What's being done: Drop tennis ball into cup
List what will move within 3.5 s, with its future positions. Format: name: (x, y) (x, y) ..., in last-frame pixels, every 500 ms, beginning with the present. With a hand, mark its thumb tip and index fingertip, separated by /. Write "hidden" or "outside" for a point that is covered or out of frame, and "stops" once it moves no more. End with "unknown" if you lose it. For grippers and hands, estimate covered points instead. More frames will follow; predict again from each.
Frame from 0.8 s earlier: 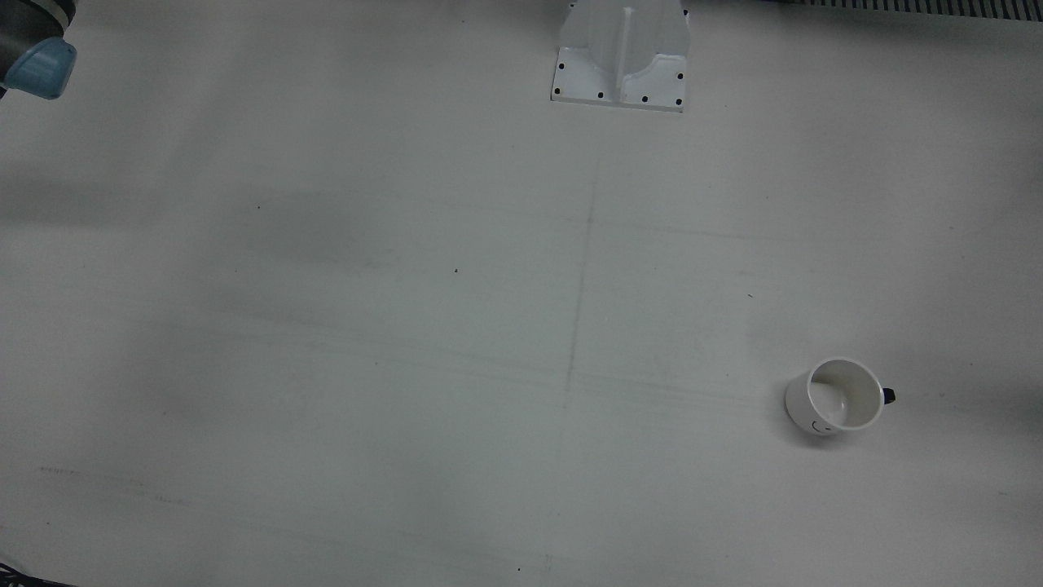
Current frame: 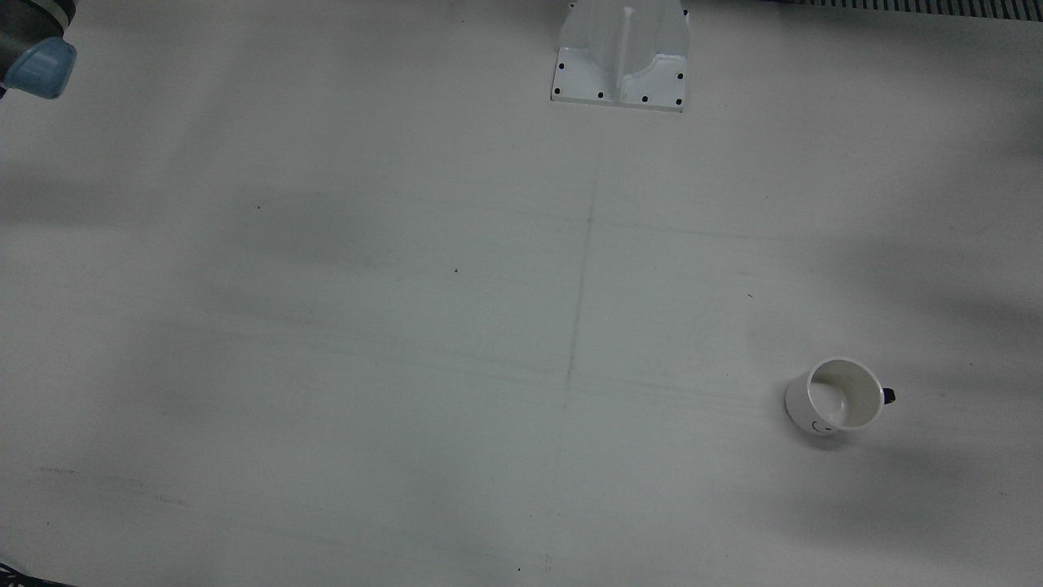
yellow tennis ball: hidden (995, 322) (947, 339) (905, 357) (875, 376) (845, 394) (839, 399) (834, 403)
white robot hand: outside (953, 279)/(899, 350) (905, 295)/(854, 367) (878, 297)/(828, 390) (890, 276)/(838, 424) (902, 255)/(849, 457) outside outside

